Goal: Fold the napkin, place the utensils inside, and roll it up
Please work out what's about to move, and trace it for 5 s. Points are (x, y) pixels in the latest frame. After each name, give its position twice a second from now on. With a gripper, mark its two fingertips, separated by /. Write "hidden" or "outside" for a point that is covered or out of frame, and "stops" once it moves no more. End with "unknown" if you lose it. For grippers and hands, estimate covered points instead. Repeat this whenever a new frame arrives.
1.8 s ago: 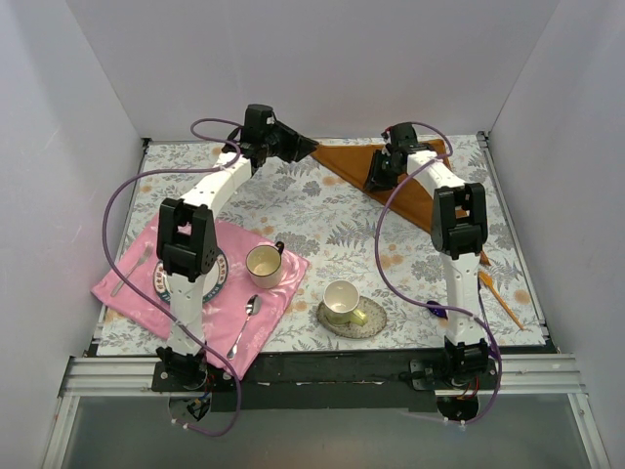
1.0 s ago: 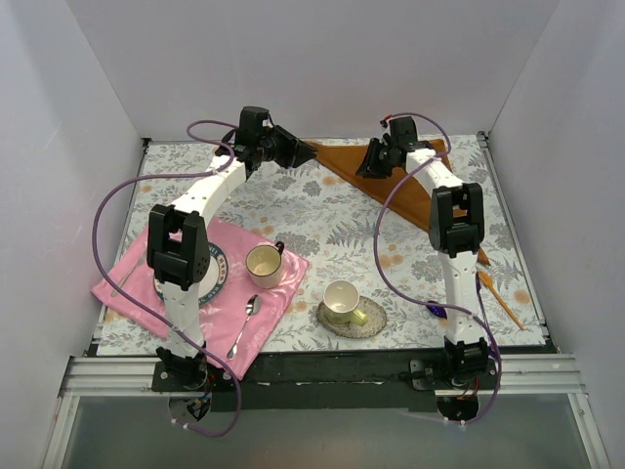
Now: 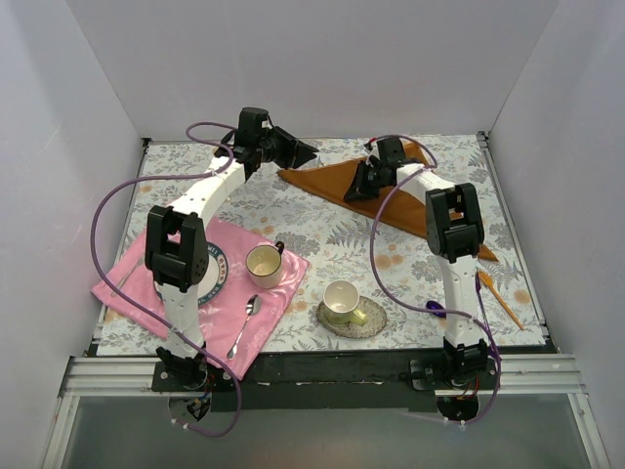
brown cloth napkin: (396, 193) (385, 201) stops
orange fork: (501, 299) (501, 299) (501, 299) (501, 299) (500, 298) (499, 297) (498, 296) (495, 293) (487, 271) (409, 203) (346, 156)
purple metal fork: (481, 297) (481, 297) (481, 297) (481, 297) (481, 297) (479, 298) (478, 298) (469, 300) (454, 309) stops
robot's left gripper: (315, 155)/(317, 150) (313, 165)/(315, 160) (309, 160)/(316, 143) (299, 168)/(309, 147) (296, 163)/(306, 142) (290, 164)/(300, 144) (289, 164)/(299, 144) (289, 170)/(299, 149) (288, 172)/(297, 151) (295, 198)/(304, 172) (318, 202)/(324, 177)
robot's right gripper: (345, 199)/(346, 199) (338, 209)/(341, 210) (432, 213)/(443, 226) (480, 267)/(496, 291) (498, 274)/(503, 296) (499, 281)/(499, 297) (495, 287)/(496, 302) (494, 292)/(494, 297) (489, 281)/(489, 281) (406, 193)/(406, 193) (343, 155)/(343, 155)

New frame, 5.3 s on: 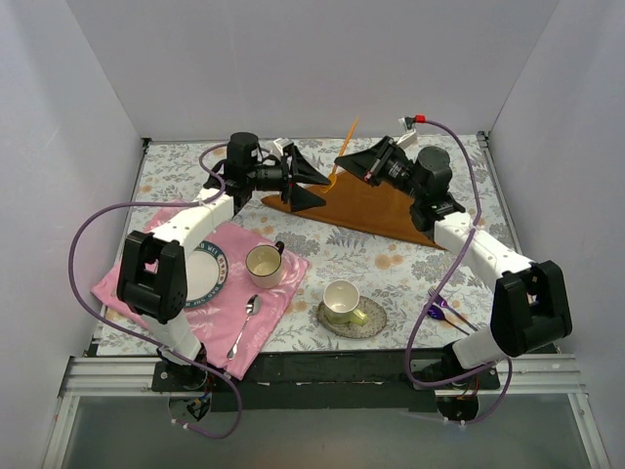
orange fork: (341, 156) (341, 169) (321, 165) hidden hidden hidden (377, 208) (379, 215) (377, 220) stops
robot's left gripper: (326, 202)/(330, 182) (328, 197)/(328, 195) (308, 205)/(310, 204) (315, 221)/(317, 220) (314, 218)/(319, 214) (253, 203)/(275, 178) (250, 199)/(271, 175) stops
robot's right gripper: (337, 158)/(337, 158) (337, 176)/(341, 179) (354, 214)/(363, 194) (330, 217)/(327, 199) (325, 208)/(325, 208) (353, 207)/(353, 207) (363, 203)/(363, 203) (373, 213)/(373, 213) (368, 222)/(368, 222) stops

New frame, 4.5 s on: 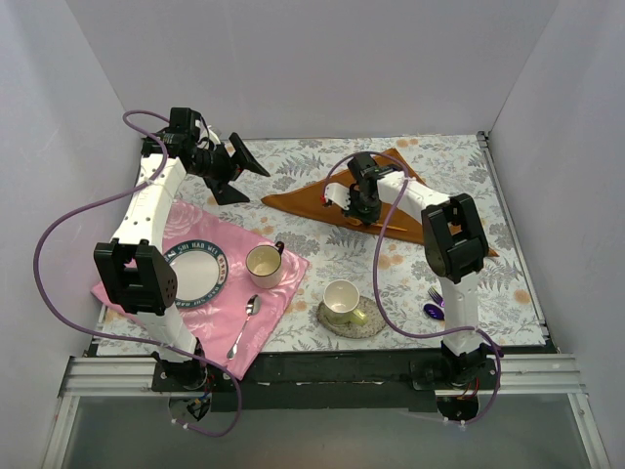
brown cloth napkin: (385, 201) (385, 201) (385, 201) (385, 201) (385, 201) (385, 201) (385, 201) (385, 202) (391, 204) (398, 204) (399, 204)
robot's left gripper: (249, 199)/(268, 174) (248, 199)/(267, 174) (257, 216)/(267, 199) (262, 206)/(270, 191) (264, 204)/(271, 189) (267, 207)/(273, 195) (269, 203)/(271, 199) (279, 184)/(281, 183) (356, 194)/(358, 193) (368, 207)/(370, 207) (385, 205)/(388, 205)
robot's right gripper: (367, 223)/(367, 223) (366, 223)/(367, 220) (357, 197)/(368, 183) (371, 195)/(391, 189) (390, 201)/(412, 197) (392, 203)/(414, 199) (393, 203)/(415, 200) (400, 202)/(423, 201) (416, 213)/(439, 216) (421, 216)/(444, 219) (420, 219)/(444, 222)

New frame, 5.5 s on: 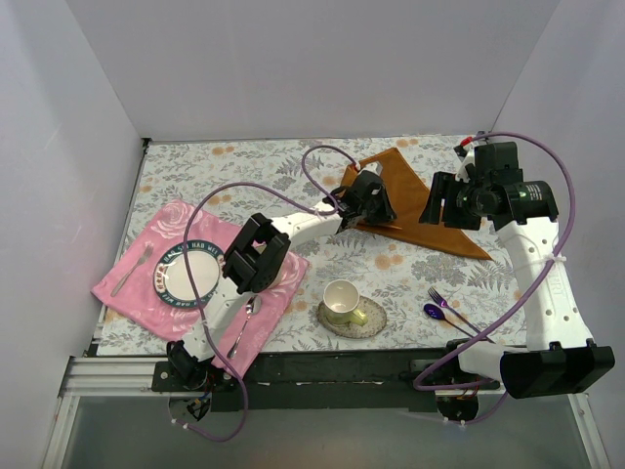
brown cloth napkin: (399, 203) (399, 203) (399, 203) (399, 203) (399, 203) (399, 203) (399, 203) (399, 203) (398, 203) (390, 200) (381, 194)
robot's left gripper: (394, 217)/(397, 216) (398, 221)/(401, 220) (398, 225)/(402, 224) (397, 224)/(402, 223) (389, 213)/(413, 205) (307, 172)/(329, 156) (273, 216)/(304, 209) (266, 214)/(301, 212) (260, 206)/(296, 202) (259, 204)/(295, 199) (257, 199)/(292, 193)
robot's right gripper: (421, 219)/(444, 223) (422, 220)/(446, 224) (420, 223)/(444, 227) (421, 223)/(444, 227) (420, 223)/(445, 229) (443, 239)/(463, 255) (474, 246)/(488, 266) (474, 250)/(483, 265) (478, 253)/(480, 256) (451, 205)/(451, 205) (383, 185)/(383, 185)

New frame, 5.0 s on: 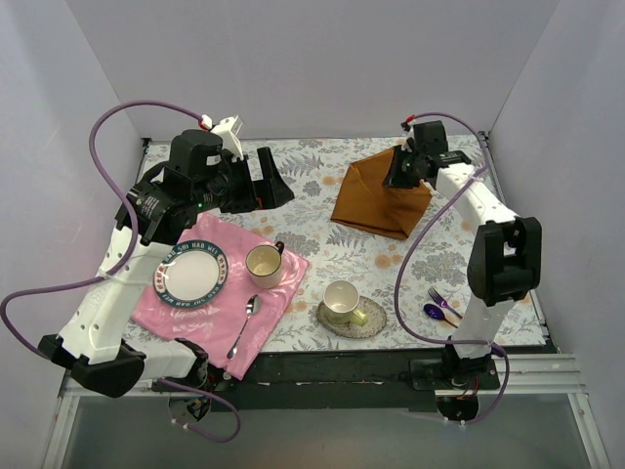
robot's left gripper: (257, 198)/(292, 193) (255, 200)/(291, 195) (255, 199)/(292, 193) (256, 200)/(292, 194) (290, 215)/(318, 207) (314, 215)/(339, 208) (317, 214)/(341, 206) (320, 211)/(338, 202) (322, 217)/(340, 208) (330, 211)/(338, 207) (340, 209)/(341, 208)
robot's right gripper: (386, 184)/(386, 184) (358, 186)/(358, 186) (348, 198)/(348, 198) (337, 208)/(339, 208) (368, 179)/(383, 185) (413, 178)/(423, 183) (410, 186)/(419, 191) (410, 184)/(415, 187) (403, 175)/(411, 179) (408, 191)/(420, 195) (390, 213)/(395, 214)

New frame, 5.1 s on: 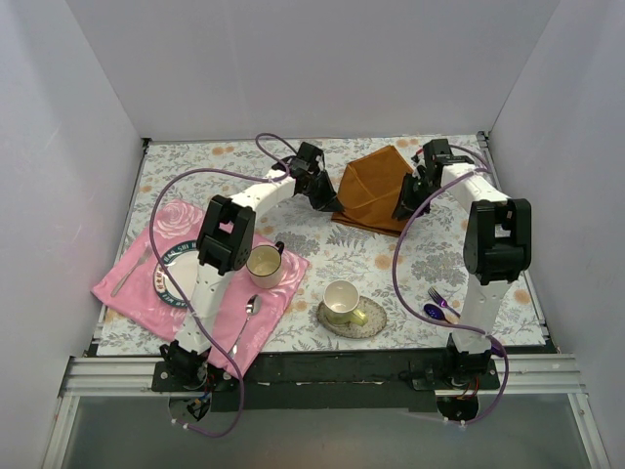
robot's left gripper: (343, 211)/(344, 210) (335, 207)/(347, 201) (338, 212)/(350, 205) (338, 211)/(348, 206) (334, 217)/(343, 212) (331, 218)/(346, 209) (311, 198)/(333, 180) (282, 224)/(304, 203) (279, 224)/(301, 202) (281, 230)/(300, 207) (277, 232)/(295, 206)
robot's right gripper: (394, 216)/(398, 218) (397, 208)/(404, 211) (416, 175)/(424, 180) (412, 181)/(417, 184) (406, 185)/(410, 188) (403, 176)/(413, 182) (367, 185)/(383, 176) (361, 236)/(368, 221) (364, 232)/(368, 220) (363, 229)/(365, 224) (346, 228)/(346, 228)

